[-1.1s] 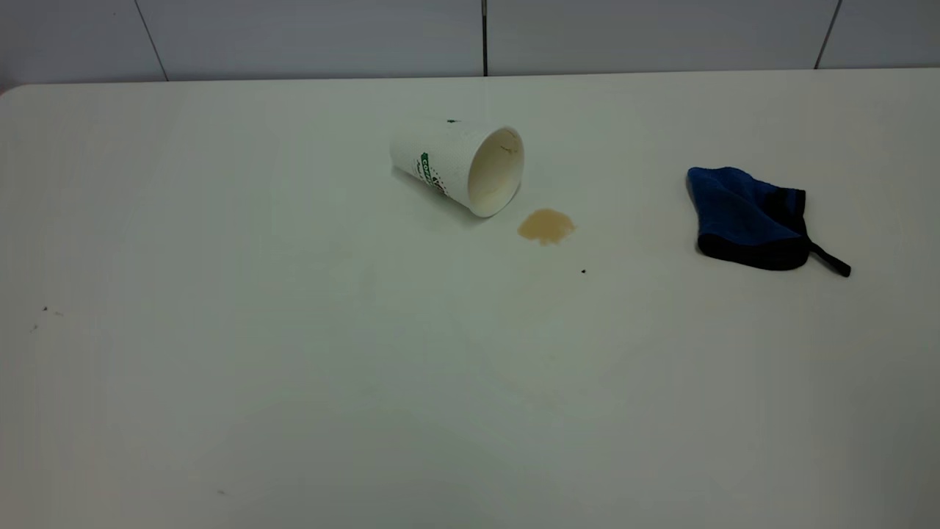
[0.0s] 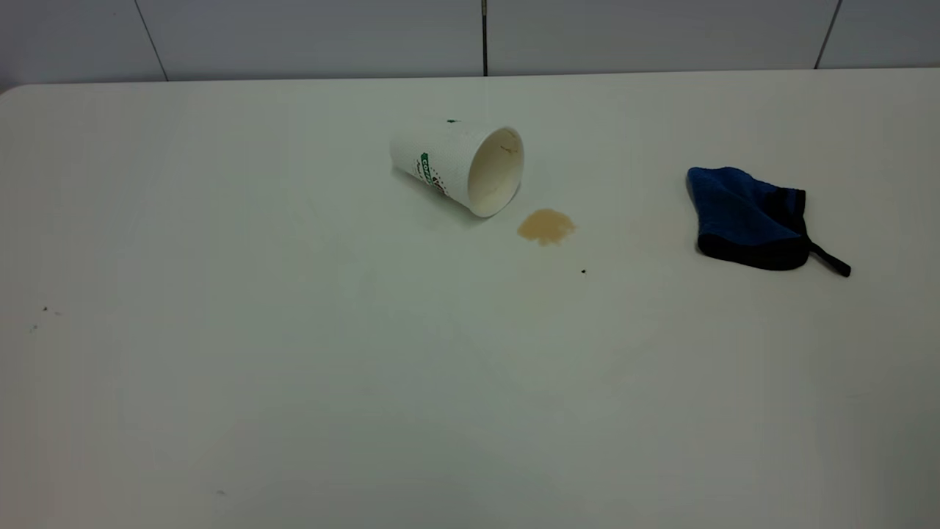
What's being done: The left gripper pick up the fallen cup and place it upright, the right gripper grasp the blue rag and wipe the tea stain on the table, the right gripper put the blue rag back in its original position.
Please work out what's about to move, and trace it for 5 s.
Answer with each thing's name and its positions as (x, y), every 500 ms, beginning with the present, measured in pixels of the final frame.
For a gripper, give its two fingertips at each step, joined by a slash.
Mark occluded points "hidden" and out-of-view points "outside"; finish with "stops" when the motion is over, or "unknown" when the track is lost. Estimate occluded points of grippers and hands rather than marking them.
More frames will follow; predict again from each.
robot's left gripper: outside outside outside outside (53, 57)/(125, 71) (368, 100)/(422, 124) (454, 104)/(497, 142) (485, 101)/(522, 143) (482, 115)/(517, 154) (479, 122)/(513, 160) (474, 102)/(508, 140)

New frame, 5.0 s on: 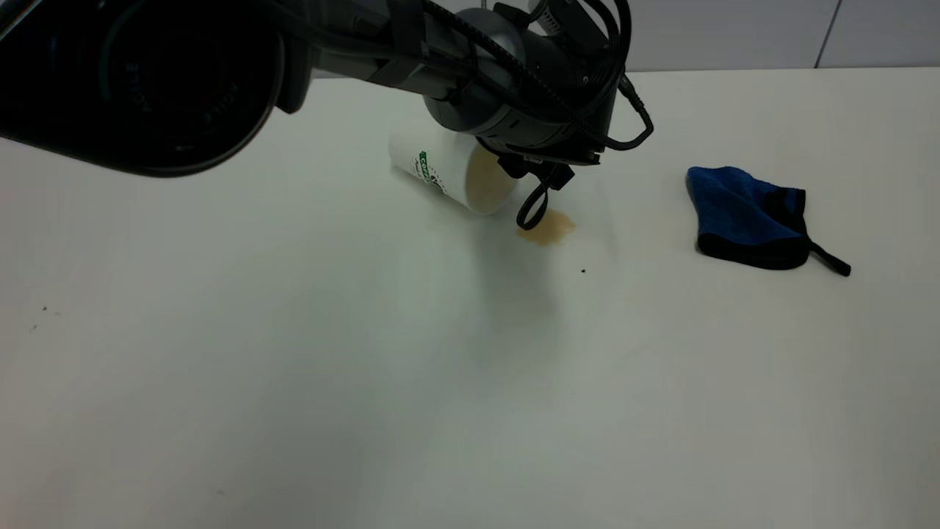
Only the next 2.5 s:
white paper cup with green logo: (455, 165) (438, 155) (414, 130) (390, 101) (391, 124) (406, 152)
robot's left gripper: (472, 101)/(506, 140) (427, 93)/(459, 127) (422, 93)/(423, 94) (366, 52)/(367, 52) (354, 86)/(355, 86) (376, 117)/(377, 117)

